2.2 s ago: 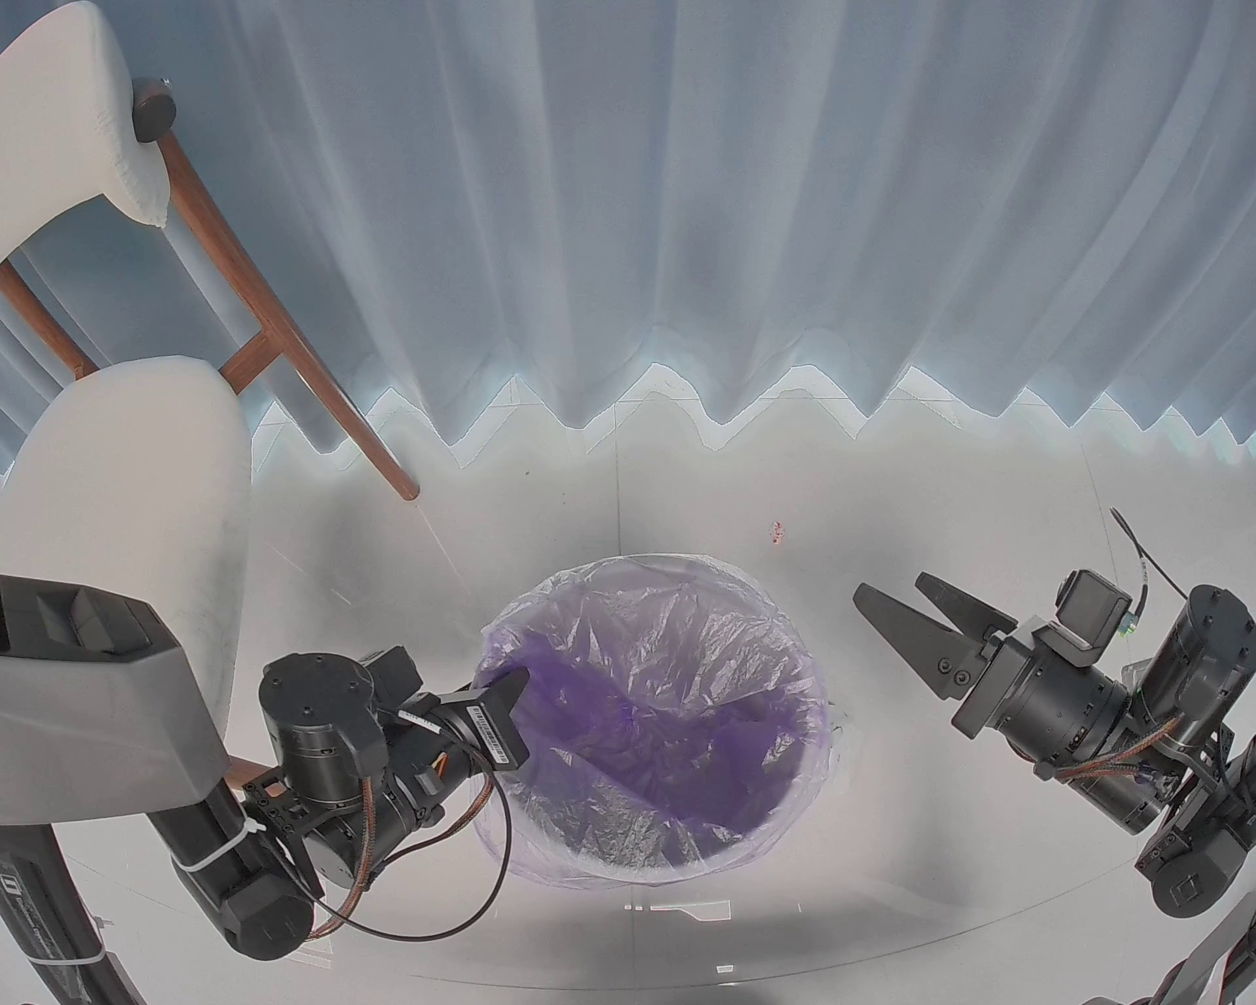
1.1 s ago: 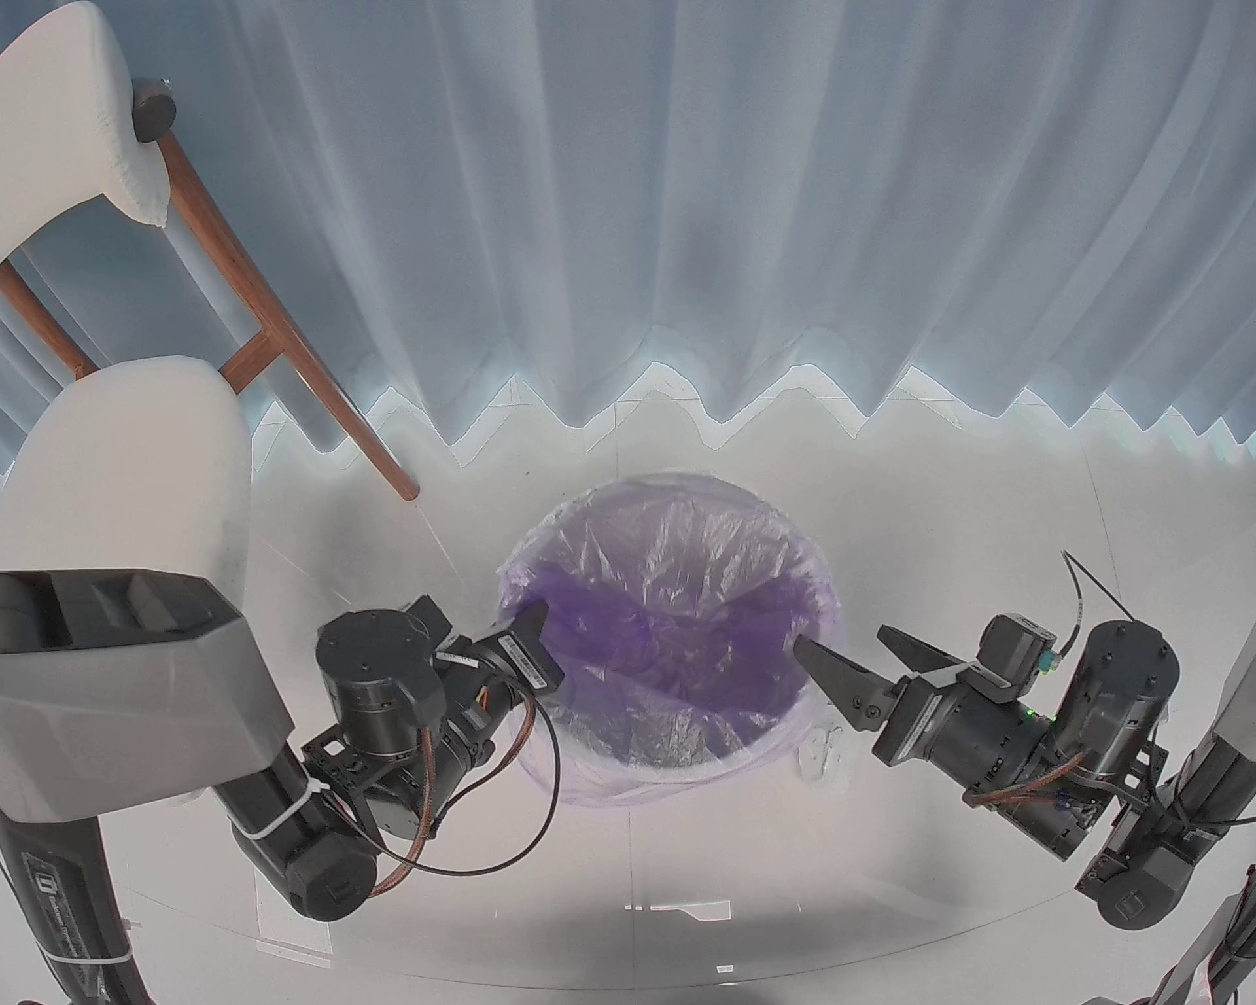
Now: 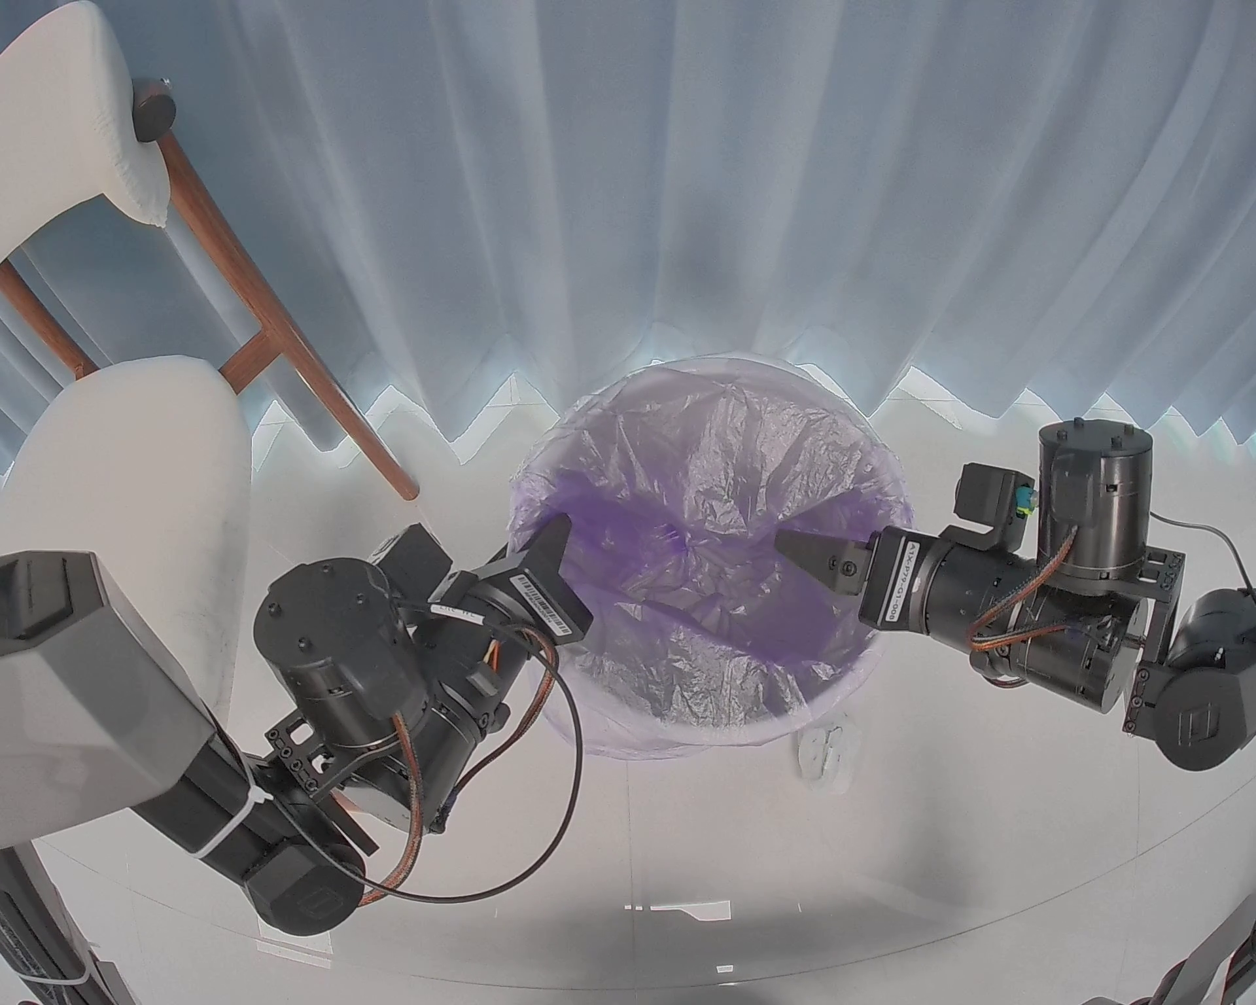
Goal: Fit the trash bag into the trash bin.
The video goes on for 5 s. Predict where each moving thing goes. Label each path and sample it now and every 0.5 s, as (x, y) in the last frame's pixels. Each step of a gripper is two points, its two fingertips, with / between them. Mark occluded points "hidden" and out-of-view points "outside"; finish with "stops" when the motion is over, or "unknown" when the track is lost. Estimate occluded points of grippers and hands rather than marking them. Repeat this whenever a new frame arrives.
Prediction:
purple trash bag: (710, 555) (699, 552) (671, 561) (660, 583) (648, 590) (635, 597) (640, 677) (648, 691) (661, 718) (734, 760) (738, 819)
round white trash bin: (712, 555) (701, 552) (677, 561) (667, 584) (659, 597) (643, 613) (650, 709) (653, 713) (689, 742) (757, 801) (763, 850)
robot's left gripper: (547, 525)/(561, 519) (535, 520)/(550, 514) (518, 527)/(534, 522) (510, 546)/(526, 543) (506, 559)/(522, 557) (497, 571)/(527, 567) (465, 557)/(588, 536) (442, 569)/(564, 551) (404, 501)/(502, 458) (416, 484)/(469, 412) (460, 608)/(506, 542)
robot's right gripper: (781, 548)/(877, 561) (781, 568)/(881, 579) (753, 614)/(858, 616) (728, 643)/(835, 639) (759, 659)/(783, 658) (753, 666)/(772, 664) (769, 667)/(783, 666) (774, 665)/(788, 664) (794, 665)/(804, 659) (834, 688)/(840, 678) (830, 742)/(834, 731)

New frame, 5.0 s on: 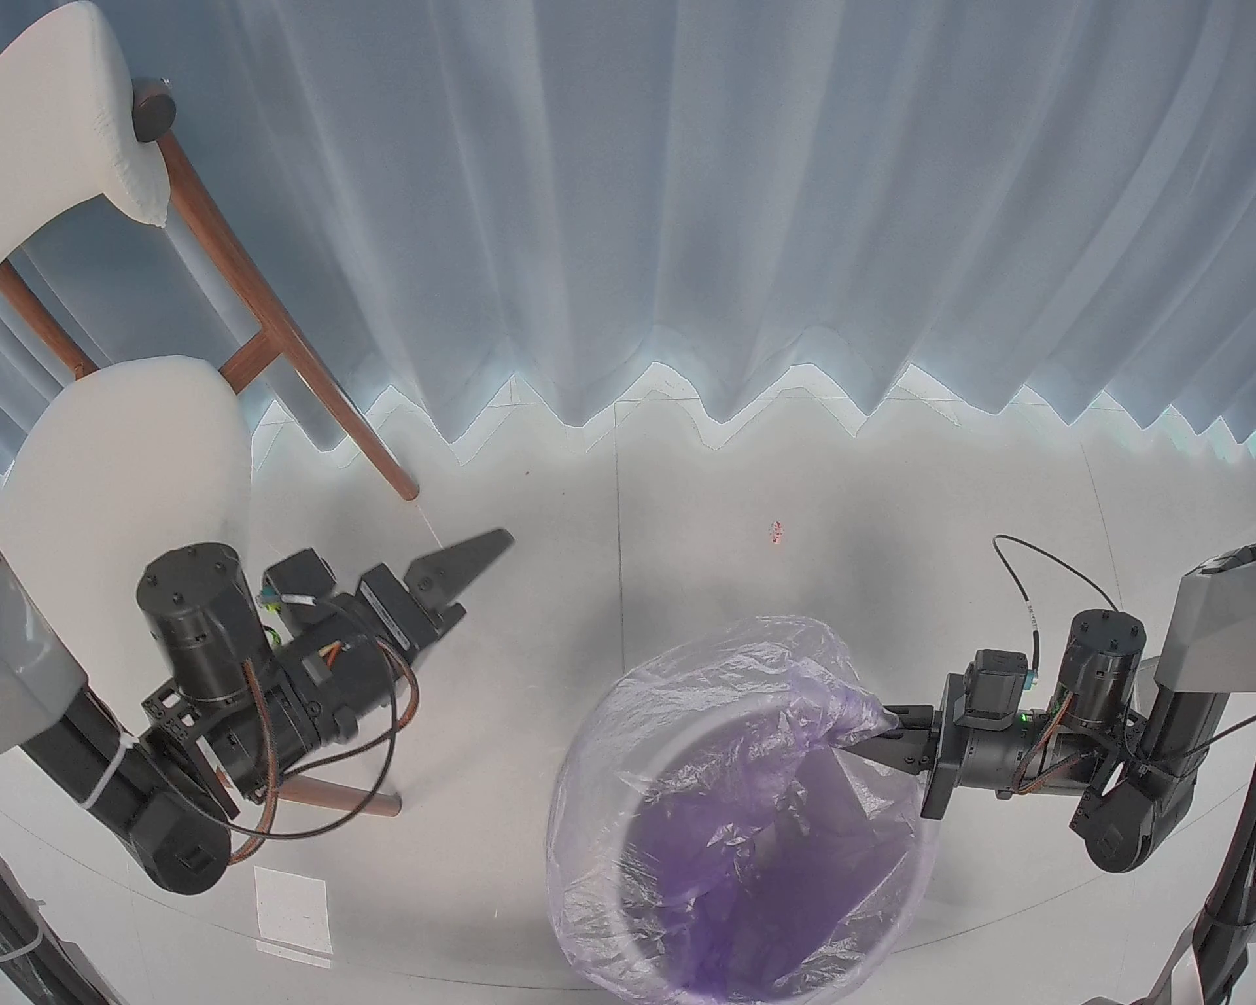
purple trash bag: (738, 819) (714, 809) (714, 807) (717, 803) (734, 795) (754, 769) (752, 771) (710, 807) (664, 725) (655, 684) (670, 669)
round white trash bin: (763, 850) (744, 848) (743, 843) (744, 837) (747, 825) (760, 813) (757, 815) (718, 850) (672, 760) (661, 712) (674, 690)
robot's left gripper: (460, 608)/(506, 542) (499, 681)/(553, 626) (530, 727)/(586, 682) (524, 698)/(573, 648) (563, 768)/(630, 730) (571, 765)/(643, 725) (564, 724)/(630, 677) (538, 664)/(582, 592) (539, 663)/(583, 591) (544, 671)/(590, 601) (548, 680)/(596, 612)
robot's right gripper: (830, 742)/(834, 731) (814, 725)/(817, 714) (812, 720)/(816, 709) (815, 720)/(819, 709) (816, 714)/(819, 703) (818, 707)/(822, 694) (817, 713)/(821, 701) (757, 746)/(761, 737) (697, 669)/(703, 666) (654, 648)/(661, 649) (694, 615)/(700, 616)

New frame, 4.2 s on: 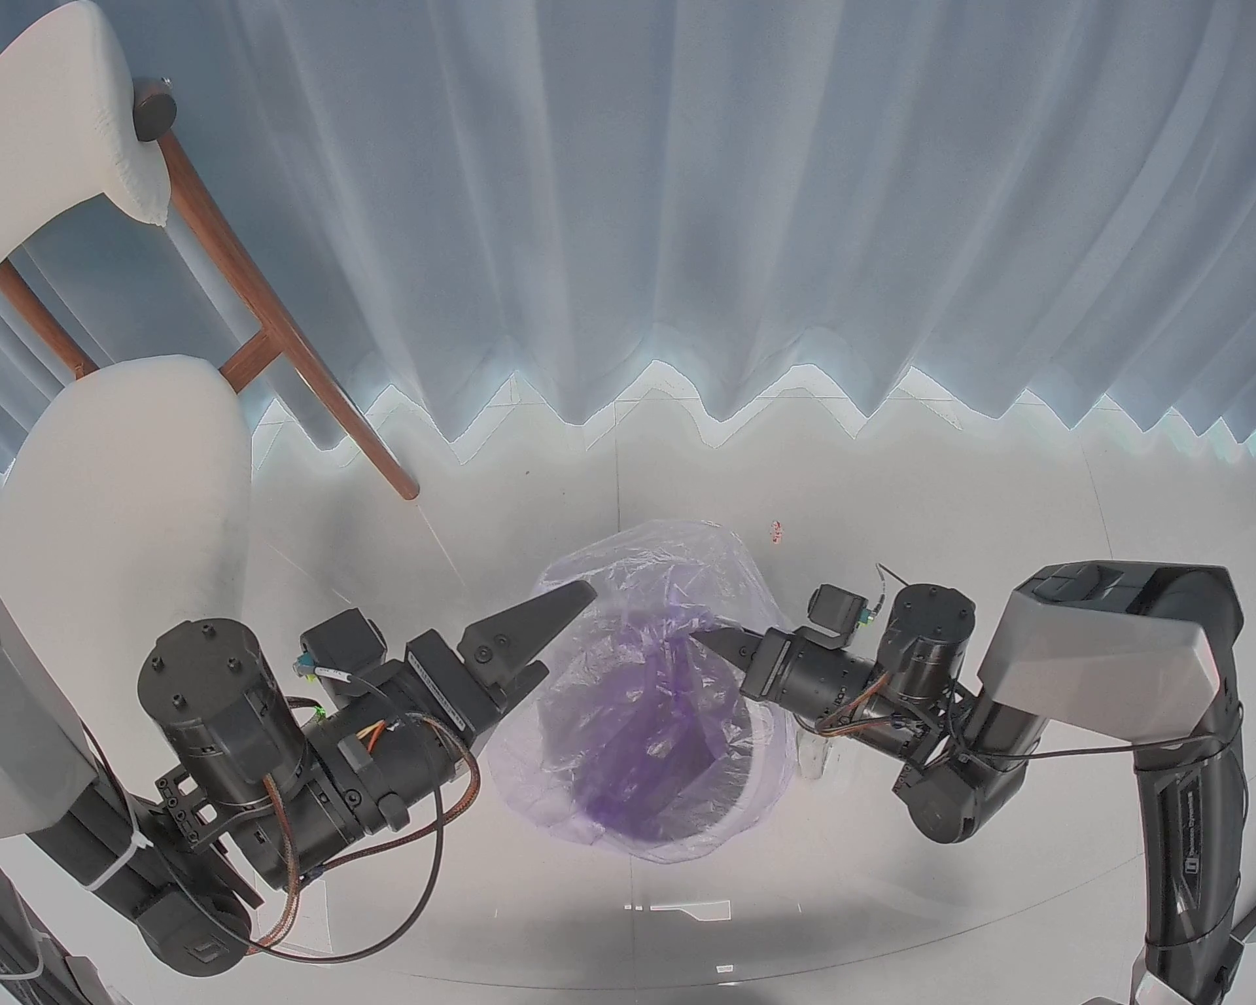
purple trash bag: (646, 693) (661, 678) (676, 663) (695, 659) (716, 681) (730, 714) (728, 689) (718, 607) (714, 593) (667, 595) (620, 601)
round white trash bin: (653, 724) (666, 703) (679, 682) (699, 672) (724, 689) (742, 718) (740, 687) (732, 603) (726, 589) (677, 592) (626, 598)
crumpled white wad: (824, 746) (824, 746) (824, 746) (827, 747) (830, 750) hidden hidden (838, 675) (834, 664) (794, 666) (757, 671)
robot's left gripper: (541, 667)/(586, 596) (546, 674)/(593, 604) (548, 681)/(596, 614) (551, 683)/(599, 616) (553, 689)/(606, 626) (551, 676)/(606, 617) (496, 613)/(525, 546) (435, 574)/(451, 520) (405, 556)/(431, 518) (426, 585)/(465, 564) (441, 565)/(491, 537)
robot's right gripper: (682, 629)/(689, 630) (657, 646)/(663, 647) (722, 599)/(728, 600) (756, 581)/(798, 598) (795, 616)/(833, 631) (844, 648)/(891, 643) (897, 579)/(923, 602) (869, 548)/(895, 575) (841, 576)/(885, 585) (799, 599)/(865, 586) (854, 500)/(912, 504)

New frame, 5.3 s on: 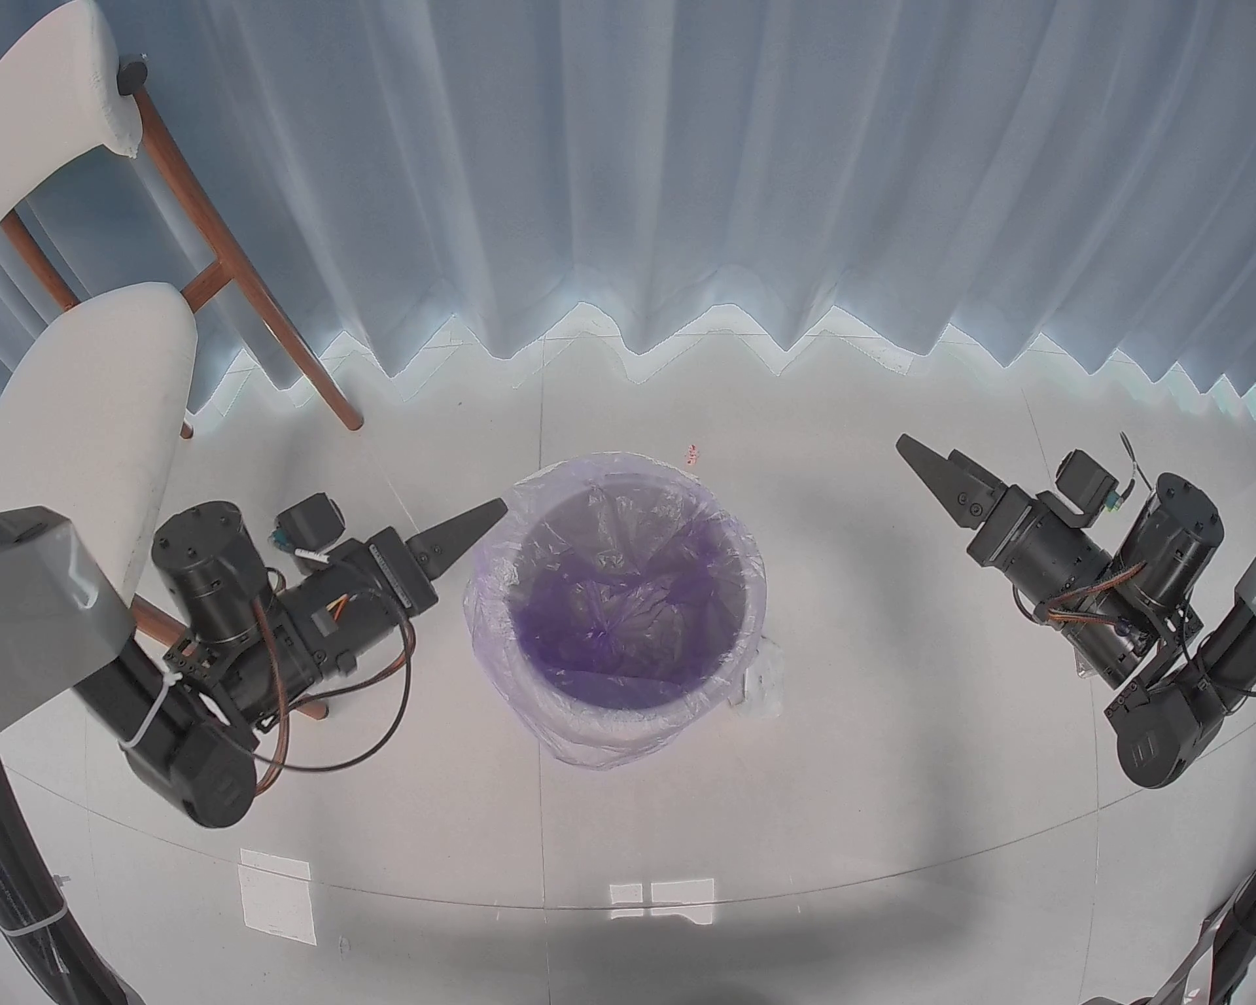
purple trash bag: (616, 609) (616, 609) (618, 609) (613, 609) (615, 591) (618, 585) (618, 585) (631, 588) stops
round white trash bin: (624, 603) (624, 603) (624, 603) (616, 599) (624, 583) (628, 576) (628, 575) (635, 576) stops
robot's left gripper: (466, 530)/(498, 509) (510, 490)/(511, 488) (510, 514)/(511, 512) (520, 542)/(522, 540) (533, 558)/(535, 556) (518, 508)/(519, 506) (498, 517)/(500, 516) (508, 556)/(509, 554) (525, 587)/(526, 586) (502, 533)/(504, 532) (426, 462)/(428, 461)
robot's right gripper: (902, 453)/(949, 468) (937, 421)/(979, 440) (941, 418)/(983, 437) (939, 421)/(982, 439) (938, 424)/(980, 443) (938, 425)/(980, 443) (938, 426)/(981, 444) (937, 428)/(980, 446) (935, 432)/(978, 449) (930, 444)/(975, 459) (916, 480)/(965, 488)

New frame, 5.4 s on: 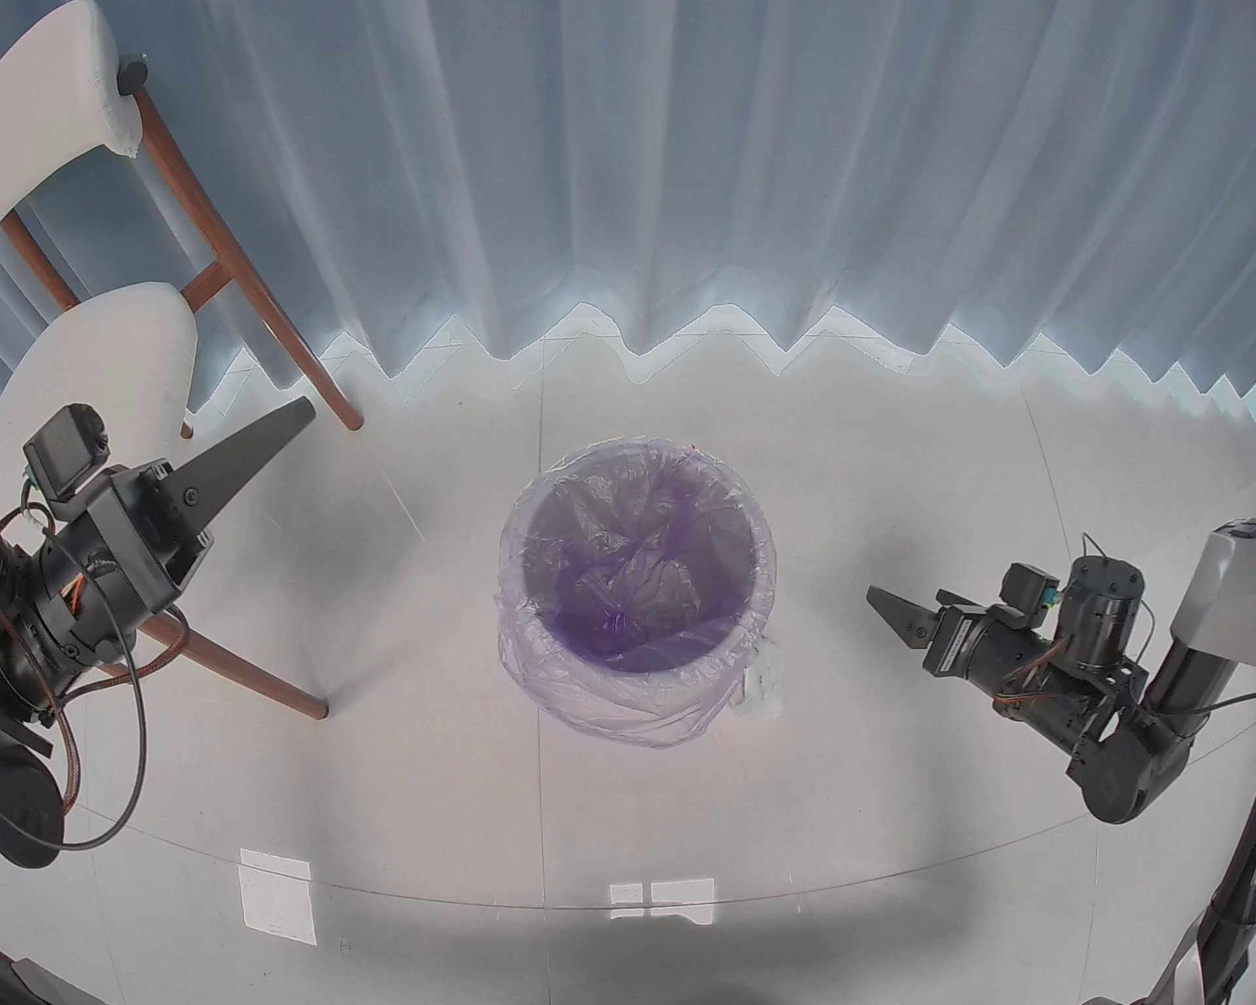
purple trash bag: (636, 591) (636, 591) (636, 591) (636, 591) (636, 591) (636, 591) (636, 571) stops
round white trash bin: (640, 577) (640, 577) (640, 577) (640, 577) (640, 577) (640, 577) (638, 556) stops
crumpled white wad: (756, 675) (756, 675) (756, 675) (756, 675) (756, 675) (756, 675) (754, 660) (752, 654) (753, 652) (767, 647) (788, 622)
robot's left gripper: (304, 409)/(304, 409) (262, 386)/(262, 386) (263, 393)/(263, 393) (266, 397)/(265, 397) (237, 366)/(237, 365) (236, 355)/(236, 354) (234, 350)/(233, 349) (233, 352)/(232, 351) stops
robot's right gripper: (870, 601)/(936, 606) (807, 640)/(878, 638) (763, 683)/(839, 658) (729, 727)/(798, 690) (720, 721)/(790, 688) (715, 716)/(785, 684) (713, 711)/(783, 680) (698, 672)/(768, 645) (713, 668)/(750, 657) (744, 650)/(749, 649) (810, 633)/(815, 632)

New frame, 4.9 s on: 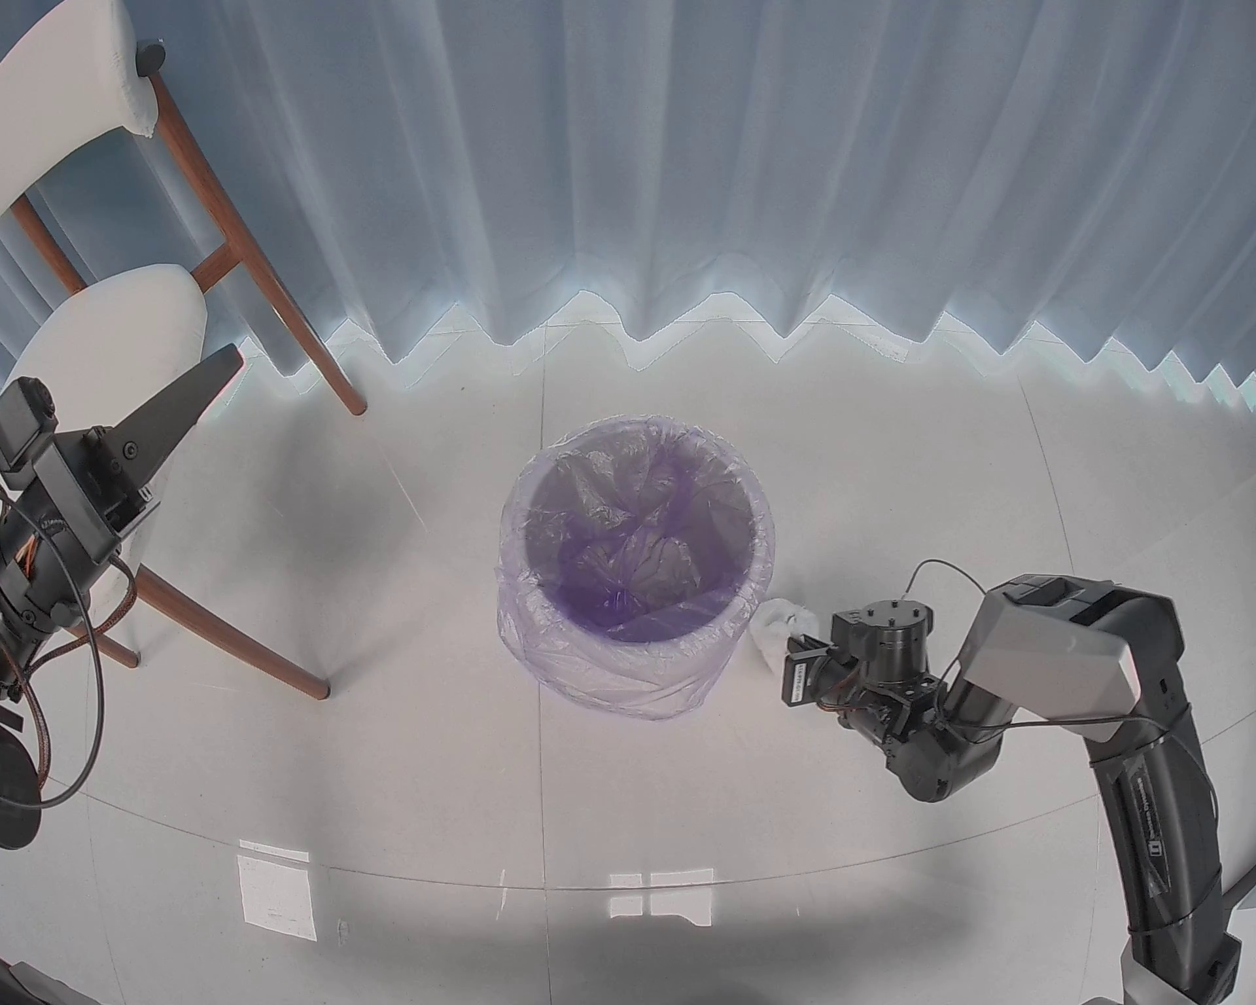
purple trash bag: (636, 567) (636, 567) (636, 567) (636, 567) (636, 567) (636, 567) (636, 565) (636, 569) (640, 640) (704, 651) (769, 662)
round white trash bin: (638, 550) (638, 550) (638, 550) (638, 550) (638, 550) (638, 550) (638, 550) (638, 554) (640, 630) (708, 641) (777, 653)
crumpled white wad: (785, 640) (800, 549) (814, 457) (718, 483) (622, 508) (638, 520) (656, 583) (656, 587) (659, 654) (717, 665) (774, 676)
robot's left gripper: (233, 358)/(232, 357) (237, 366)/(236, 365) (238, 367)/(237, 366) (243, 368)/(242, 367) (239, 365)/(238, 364) (240, 366)/(239, 365) (246, 372)/(245, 371) (238, 405)/(237, 406) (181, 462)/(178, 465) (144, 531)/(141, 535) (61, 694)/(60, 700)
robot's right gripper: (791, 646)/(797, 645) (860, 569)/(865, 569) (839, 466)/(845, 466) (728, 464)/(734, 464) (647, 524)/(653, 523) (662, 535)/(667, 535) (644, 519)/(725, 515) (818, 456)/(892, 453) (1000, 511)/(1060, 491) (1120, 651)/(1176, 626) (1189, 788)/(1247, 741)

